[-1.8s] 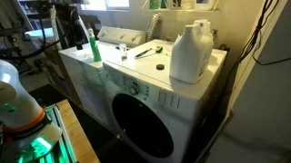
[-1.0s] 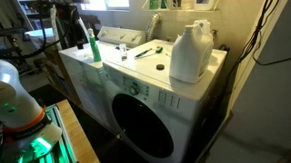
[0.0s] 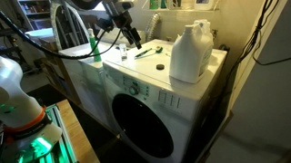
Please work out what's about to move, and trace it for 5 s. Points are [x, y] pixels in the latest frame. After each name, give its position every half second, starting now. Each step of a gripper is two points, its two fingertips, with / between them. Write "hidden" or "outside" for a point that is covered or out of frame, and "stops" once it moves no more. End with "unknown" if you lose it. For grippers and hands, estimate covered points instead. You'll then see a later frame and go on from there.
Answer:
gripper: [140, 49]/[132, 45] [154, 58]/[146, 54] [154, 58]/[147, 54] [156, 58]/[149, 54] [162, 61]/[154, 56] [163, 65]/[156, 61] [164, 67]/[156, 62] [163, 68]/[156, 63] [164, 68]/[158, 64] [164, 69]/[158, 65] [163, 69]/[159, 66]

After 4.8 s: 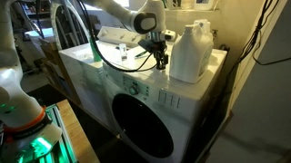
dark round lid: [161, 67] [152, 60] [144, 52] [135, 45] [128, 41] [126, 41] [123, 42] [122, 44] [123, 44] stops
gripper: [164, 69]/[159, 66] [162, 68]/[158, 65] [149, 59]/[145, 57] [136, 44]/[132, 43] [131, 42]/[126, 41] [129, 41]/[124, 40] [125, 43]/[120, 42] [125, 45]/[120, 44] stops

